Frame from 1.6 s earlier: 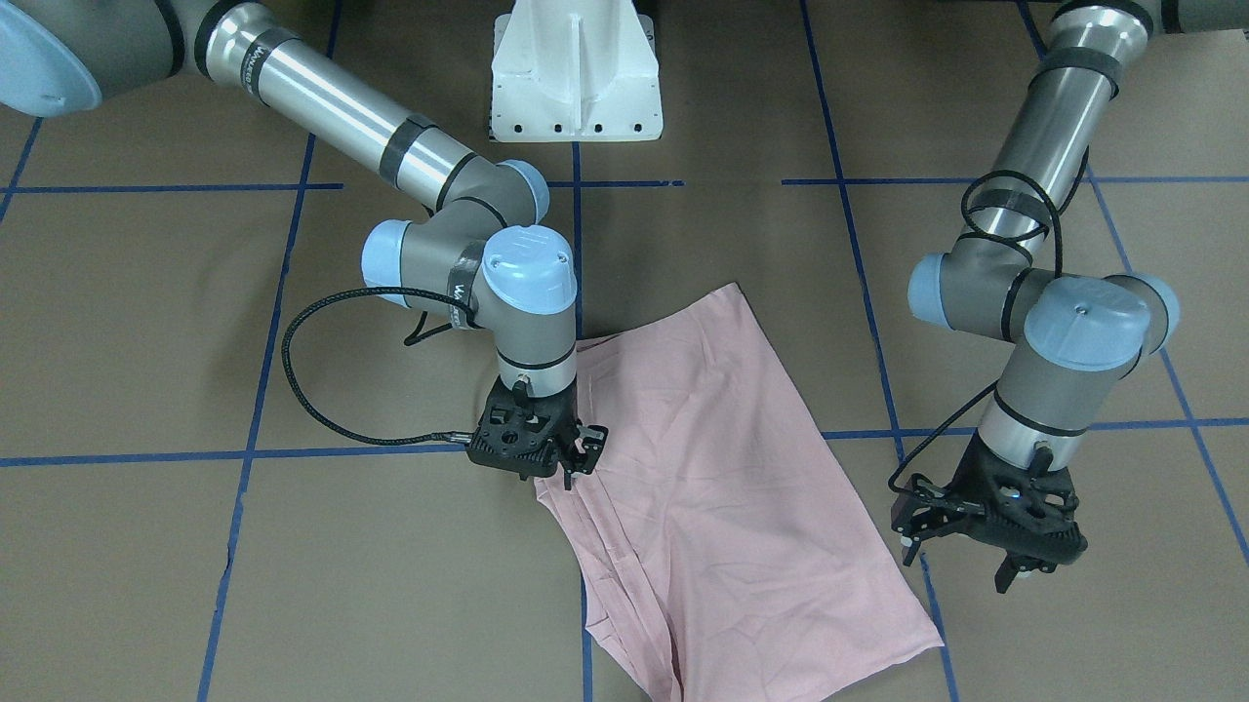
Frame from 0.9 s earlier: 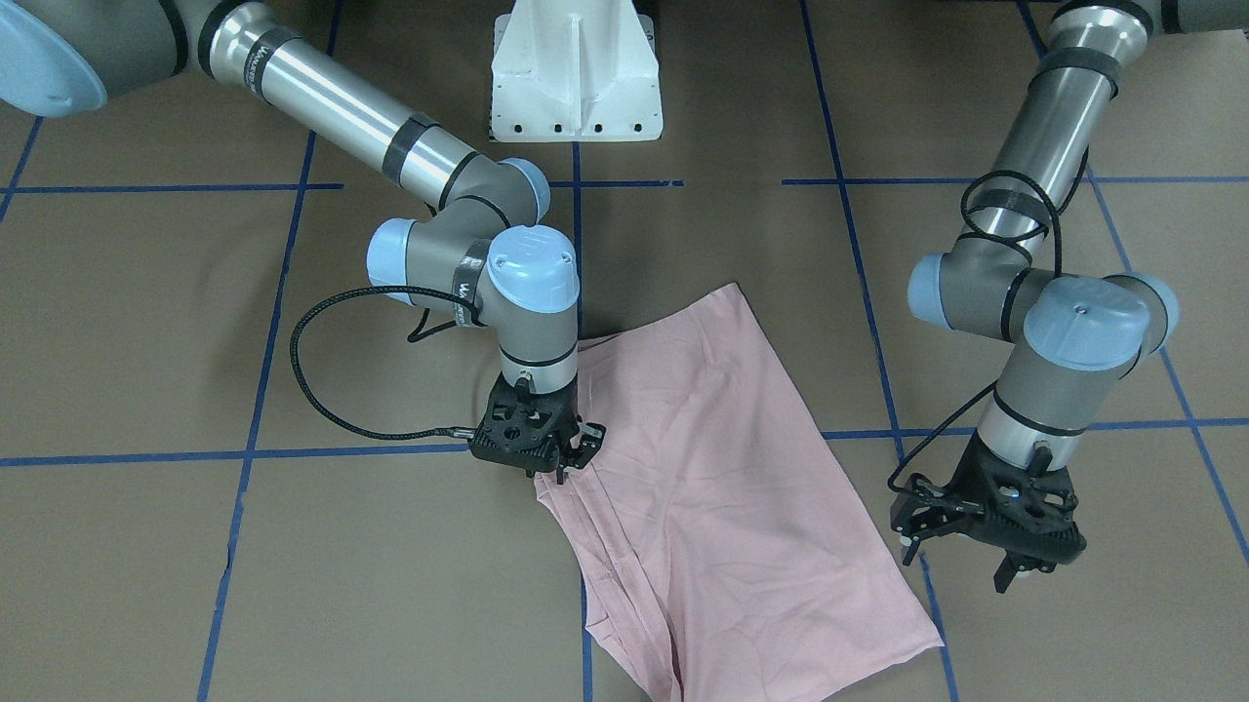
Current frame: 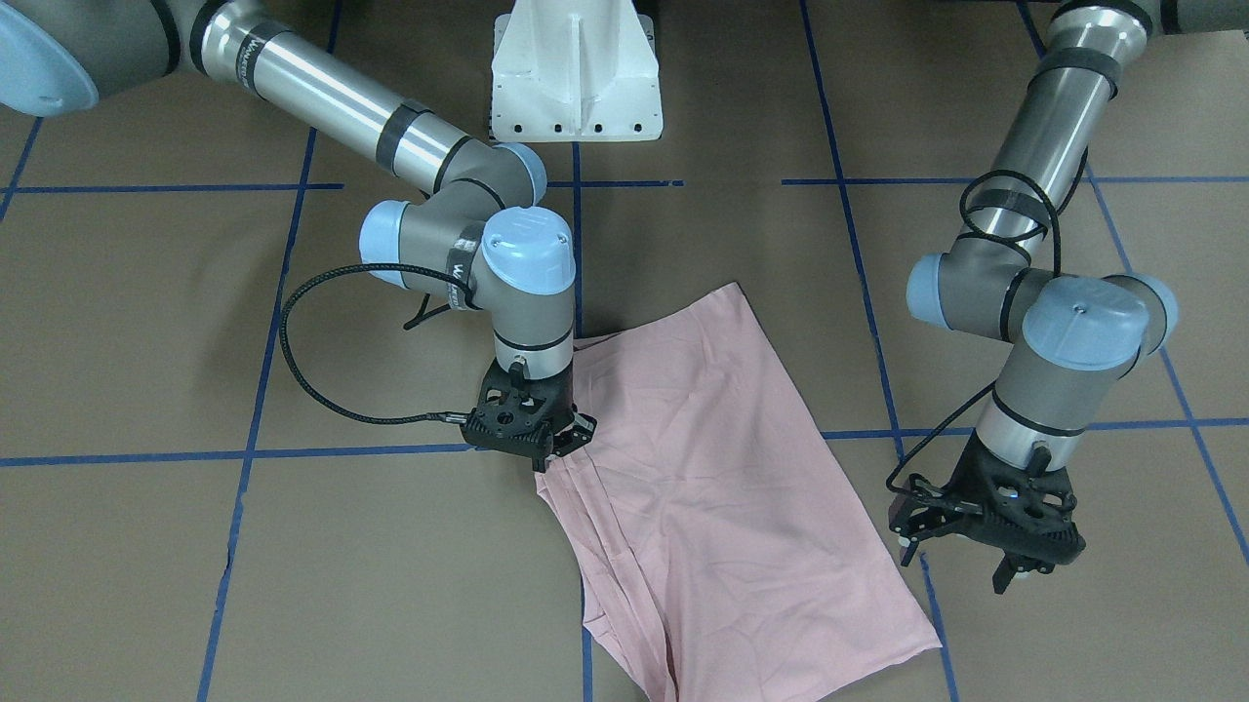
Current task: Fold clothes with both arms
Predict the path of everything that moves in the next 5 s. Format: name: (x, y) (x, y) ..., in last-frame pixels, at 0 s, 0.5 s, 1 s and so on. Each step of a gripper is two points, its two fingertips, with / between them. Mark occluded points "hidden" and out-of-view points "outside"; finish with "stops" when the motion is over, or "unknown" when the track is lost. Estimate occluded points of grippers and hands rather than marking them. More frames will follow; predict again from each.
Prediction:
pink garment: (724, 515) (644, 464) (588, 429) (576, 417) (568, 412) stops
robot's left gripper: (991, 590)/(904, 563) (978, 586)/(892, 558) (967, 581)/(881, 553) (947, 569)/(863, 541) (923, 548)/(842, 520) (800, 406)/(733, 380) (697, 270)/(636, 255) (684, 247)/(642, 242) (688, 241)/(647, 236) (676, 229)/(645, 226) (679, 223)/(649, 219)
robot's right gripper: (525, 441)/(524, 441) (495, 338)/(494, 338) (464, 311)/(463, 311) (440, 310)/(439, 310) (444, 296)/(409, 296) (427, 242)/(359, 246) stops

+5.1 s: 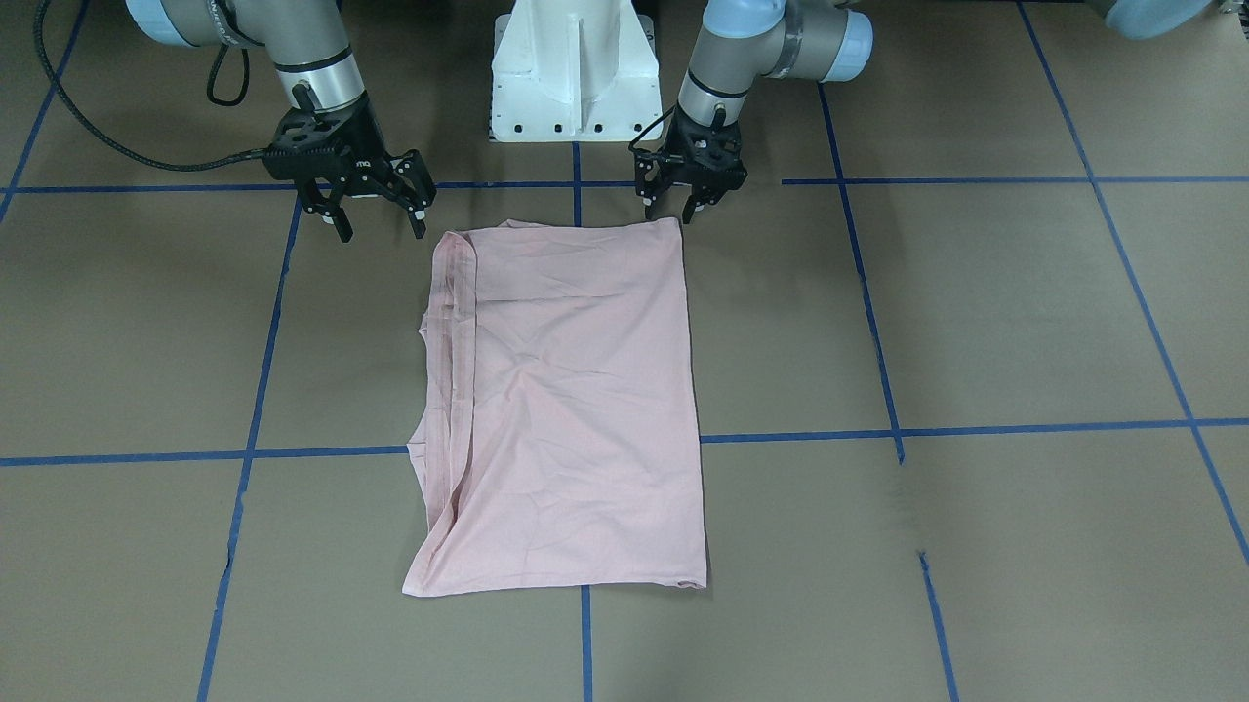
robot's left gripper: (688, 218)/(649, 213) (688, 216)/(657, 216) (690, 225)/(661, 226) (690, 226)/(662, 228) (685, 230)/(661, 232) (680, 233)/(659, 234) (669, 233)/(668, 233) (666, 231)/(665, 231) stops
robot's right gripper: (420, 238)/(353, 242) (420, 239)/(353, 242) (420, 239)/(352, 243) (418, 240)/(351, 244) (418, 240)/(351, 244) (418, 240)/(351, 244) (425, 238)/(359, 241) (493, 249)/(438, 239) (507, 259)/(464, 240) stops

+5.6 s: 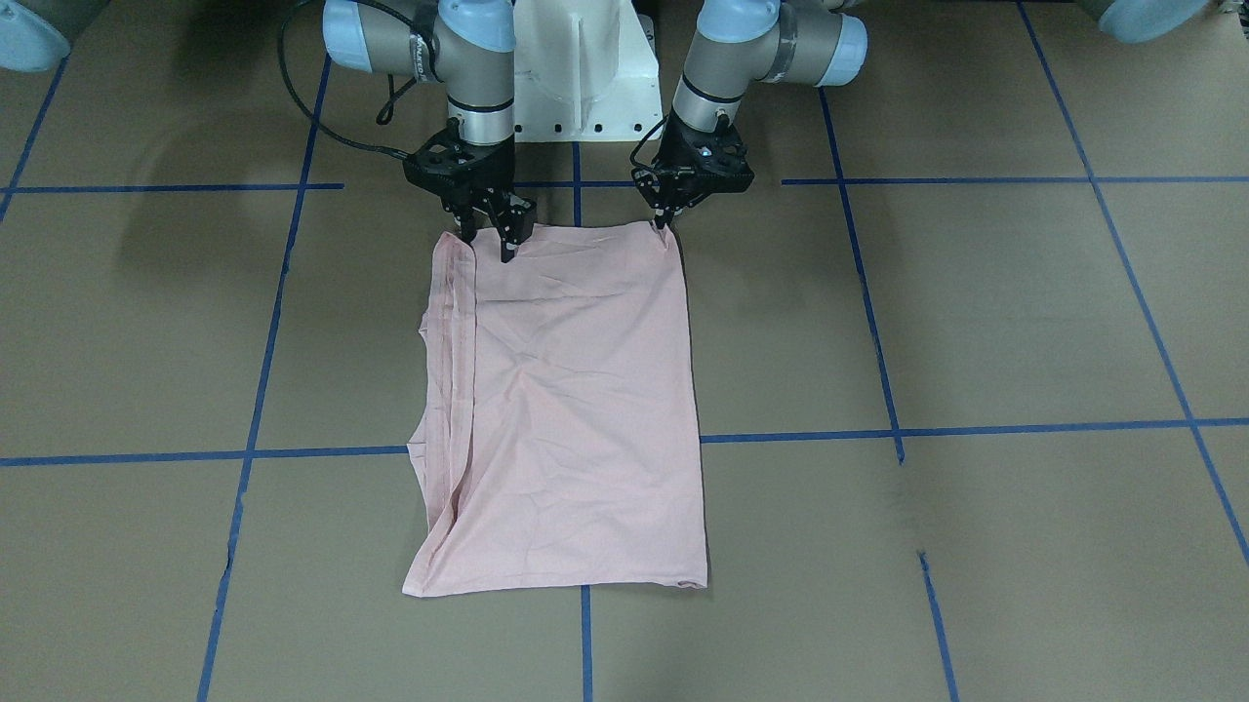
pink garment: (564, 409) (564, 409) (564, 409) (564, 409) (564, 409) (563, 409) (563, 394) (565, 344) (567, 295) (569, 291) (572, 319)
robot's left gripper: (659, 228)/(658, 228) (660, 228)/(659, 228) (660, 228)/(659, 228) (659, 227)/(658, 227) (659, 227)/(658, 227) (657, 226)/(656, 226) (653, 191)/(652, 191) (668, 86)/(667, 86) (670, 93)/(669, 93) (669, 150)/(668, 150) (674, 206)/(672, 206)
robot's right gripper: (508, 261)/(471, 244) (506, 263)/(471, 246) (502, 264)/(474, 250) (500, 264)/(476, 252) (492, 261)/(482, 256) (486, 260)/(484, 258) (489, 243)/(486, 242) (475, 144)/(472, 143) (475, 133)/(472, 132) (481, 182)/(477, 181) (487, 247)/(484, 245)

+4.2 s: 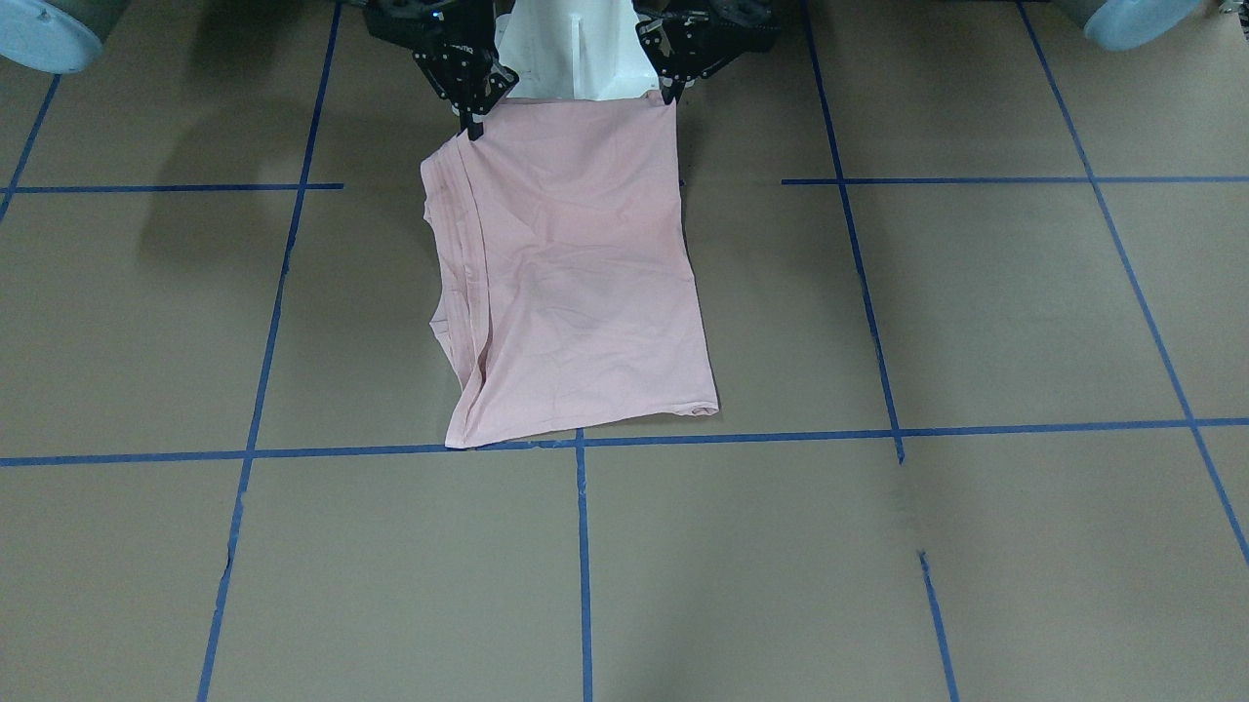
pink garment: (568, 275) (570, 302) (573, 329) (574, 344) stops
robot's left gripper: (668, 114)/(667, 113) (669, 173)/(668, 173) (680, 235)/(679, 235) (709, 358)/(707, 358) (799, 420)/(746, 410) (905, 394)/(823, 368) (1184, 368)/(1074, 334) outside outside outside outside
robot's right gripper: (476, 146)/(473, 145) (483, 209)/(480, 208) (490, 270)/(486, 269) (500, 383)/(493, 380) (469, 489)/(410, 470) (376, 453)/(292, 442) (94, 373)/outside outside outside outside outside

